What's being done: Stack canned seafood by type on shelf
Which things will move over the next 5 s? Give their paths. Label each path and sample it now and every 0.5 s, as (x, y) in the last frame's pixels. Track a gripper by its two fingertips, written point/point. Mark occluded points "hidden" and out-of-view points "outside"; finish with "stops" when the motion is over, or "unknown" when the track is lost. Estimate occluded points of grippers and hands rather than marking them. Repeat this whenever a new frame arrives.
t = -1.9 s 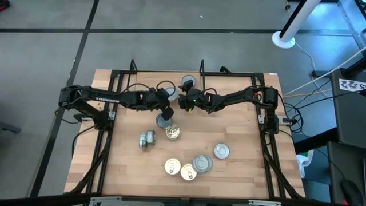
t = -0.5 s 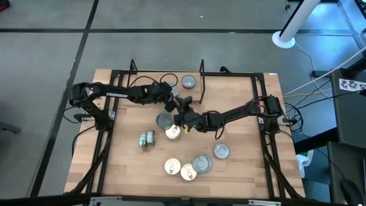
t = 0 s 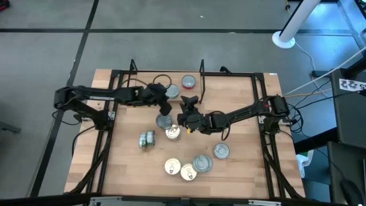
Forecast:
robot's left gripper: (169, 99)/(169, 99) (145, 128)/(145, 128) (135, 145)/(135, 146) (131, 142)/(135, 145) (135, 144)/(139, 147) (134, 145)/(139, 149) (134, 146)/(138, 150) (135, 142)/(143, 147) (137, 140)/(145, 144) stops
robot's right gripper: (181, 103)/(182, 95) (197, 100)/(199, 91) (220, 102)/(223, 92) (226, 100)/(229, 90) (225, 102)/(229, 91) (225, 103)/(229, 93) (229, 102)/(232, 91) stops

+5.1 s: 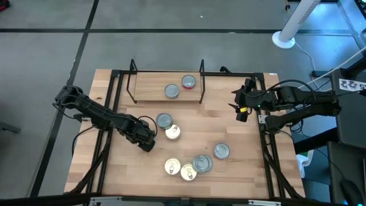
robot's left gripper: (138, 142)/(143, 145) (134, 140)/(138, 143) (136, 128)/(140, 130) (157, 98)/(160, 102) (163, 85)/(165, 90) (168, 86)/(167, 90) (168, 86)/(166, 91) (168, 86)/(166, 92) stops
robot's right gripper: (229, 104)/(232, 93) (231, 105)/(233, 93) (229, 113)/(230, 103) (219, 122)/(220, 112) stops

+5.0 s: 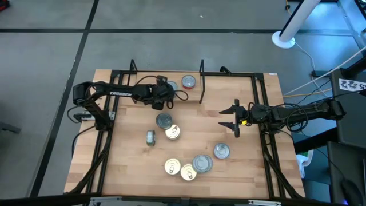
green-label silver can: (150, 138) (150, 138) (150, 138) (150, 138) (150, 138) (150, 138) (150, 138) (151, 138) (151, 137) (165, 106) (173, 89)
robot's left gripper: (166, 86)/(164, 94) (164, 81)/(166, 90) (163, 98)/(169, 106) (152, 132)/(159, 135) (143, 138)/(152, 139) (145, 137)/(154, 139) (145, 138)/(154, 140) (148, 138)/(153, 140) (148, 136)/(153, 137) (162, 104)/(165, 104) (171, 91)/(174, 90)

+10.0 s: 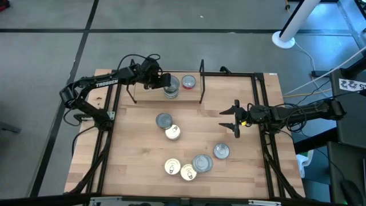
green-label silver can: (172, 83) (173, 81) (172, 75) (167, 77) (162, 80) (157, 85) (156, 89) (157, 87) (158, 87) (160, 88) (162, 88)
robot's left gripper: (166, 86)/(171, 85) (166, 86)/(170, 85) (166, 80)/(169, 79) (160, 76)/(164, 74) (154, 83)/(158, 81) (152, 89)/(156, 87) (151, 92)/(156, 90) (150, 91)/(155, 89) (154, 91)/(158, 89) (157, 92)/(161, 90) (157, 92)/(161, 91)

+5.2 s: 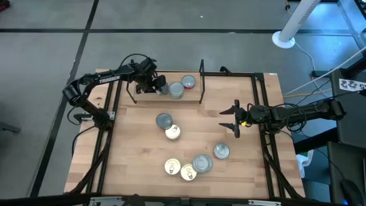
robot's left gripper: (157, 93)/(161, 91) (155, 93)/(162, 91) (159, 98)/(165, 96) (161, 104)/(166, 105) (163, 118)/(167, 123) (163, 120)/(166, 127) (163, 124)/(165, 132) (166, 126)/(166, 134) (164, 127)/(164, 134) (162, 123)/(163, 130) (162, 124)/(163, 130)
robot's right gripper: (219, 124)/(219, 114) (219, 124)/(219, 114) (219, 124)/(219, 114) (219, 124)/(219, 114) (218, 122)/(219, 114) (210, 120)/(212, 114) (206, 121)/(208, 116) stops

